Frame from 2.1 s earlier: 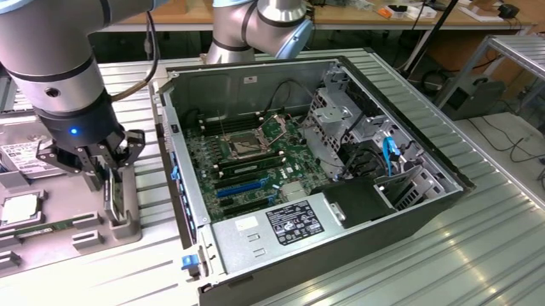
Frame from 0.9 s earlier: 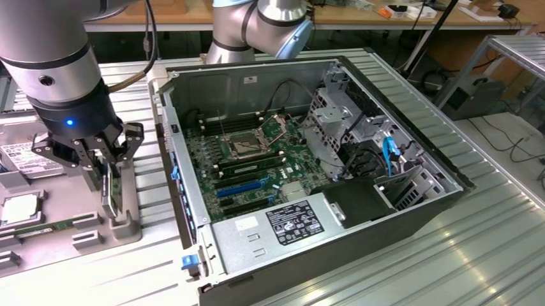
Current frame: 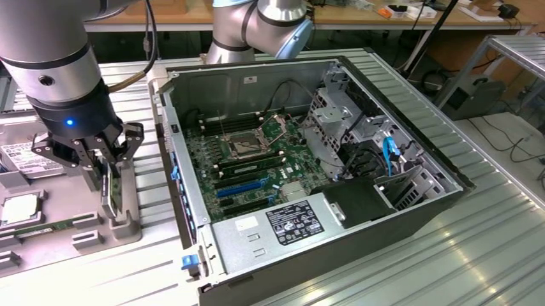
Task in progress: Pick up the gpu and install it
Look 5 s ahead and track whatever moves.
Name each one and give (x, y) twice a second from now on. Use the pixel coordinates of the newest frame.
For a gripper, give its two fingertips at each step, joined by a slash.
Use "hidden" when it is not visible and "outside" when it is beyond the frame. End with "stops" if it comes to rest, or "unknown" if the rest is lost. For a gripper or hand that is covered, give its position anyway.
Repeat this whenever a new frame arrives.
graphics card: (112, 187) (111, 186) (110, 184) (109, 180) (107, 177) (106, 173) (104, 168) (102, 166) (101, 162) (99, 159) (97, 155)
gripper: (115, 172)/(103, 174) (115, 172)/(103, 174) (114, 169)/(102, 171) (113, 166)/(101, 168) (112, 163)/(99, 164) (110, 159)/(97, 160) (108, 153)/(95, 155) (107, 150)/(94, 152) (105, 147)/(92, 149) (103, 141)/(89, 142) (101, 136)/(87, 138)

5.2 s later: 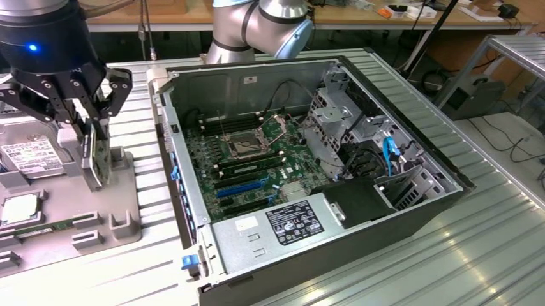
graphics card: (96, 153) (95, 148) (93, 144) (91, 139) (89, 134) (87, 128) (85, 123) (82, 118) (81, 115) stops
gripper: (100, 134)/(86, 136) (99, 130)/(84, 132) (96, 124)/(82, 125) (95, 120)/(80, 122) (93, 115)/(78, 116) (90, 108)/(75, 109) (88, 103)/(72, 104) (86, 98)/(70, 99) (85, 93)/(68, 95) stops

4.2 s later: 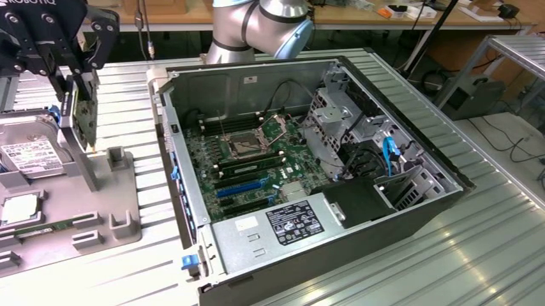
graphics card: (80, 113) (83, 113) (85, 113) (88, 112) (90, 112) (92, 112) (95, 111) (97, 111) (100, 110) (105, 110) (111, 109)
gripper: (84, 93)/(68, 94) (84, 93)/(68, 94) (87, 93)/(71, 94) (93, 92)/(77, 94) (93, 92)/(77, 94) (93, 92)/(77, 93) (95, 92)/(79, 93) (99, 92)/(83, 93) (105, 91)/(89, 92) (110, 91)/(94, 92) (115, 90)/(99, 91)

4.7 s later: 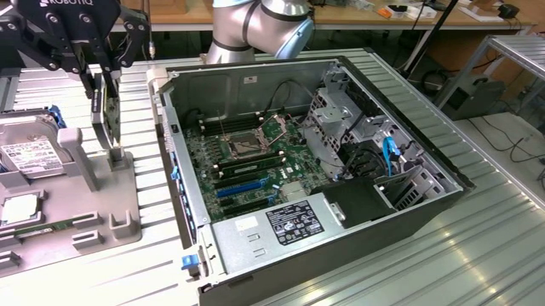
graphics card: (107, 110) (113, 109) (118, 108) (124, 107) (130, 106) (136, 105) (143, 104) (150, 103) (156, 102) (162, 101) (168, 100)
gripper: (112, 91)/(96, 92) (117, 90)/(102, 91) (123, 89)/(107, 91) (128, 89)/(113, 90) (134, 88)/(119, 89) (139, 88)/(124, 89) (147, 87)/(133, 88) (153, 86)/(139, 87) (158, 86)/(144, 87) (164, 85)/(150, 86) (171, 84)/(157, 85)

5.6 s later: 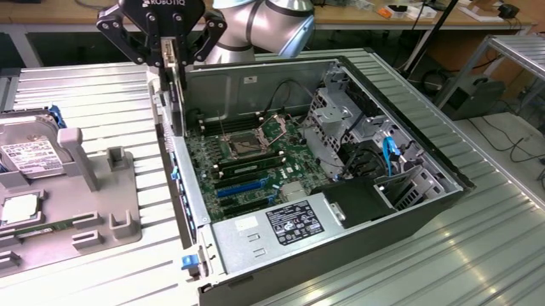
graphics card: (177, 99) (183, 98) (189, 97) (194, 97) (200, 96) (205, 95) (212, 94) (216, 93) (221, 92) (227, 91) (233, 91)
gripper: (179, 83)/(166, 84) (187, 83)/(174, 83) (192, 82)/(179, 83) (197, 82)/(184, 82) (205, 81)/(192, 81) (210, 80)/(197, 81) (215, 80)/(202, 80) (219, 79)/(207, 80) (226, 78)/(214, 79) (231, 78)/(219, 79) (236, 77)/(225, 78)

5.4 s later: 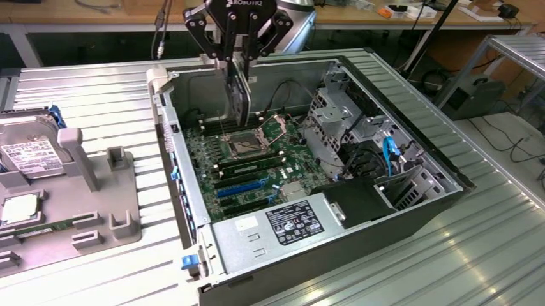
graphics card: (238, 90) (244, 89) (249, 89) (254, 88) (259, 87) (266, 86) (272, 86) stops
gripper: (241, 77)/(229, 78) (246, 76)/(235, 77) (251, 76)/(240, 77) (256, 75)/(245, 76) (262, 75)/(251, 75) (268, 74)/(258, 75) (274, 74)/(263, 74) stops

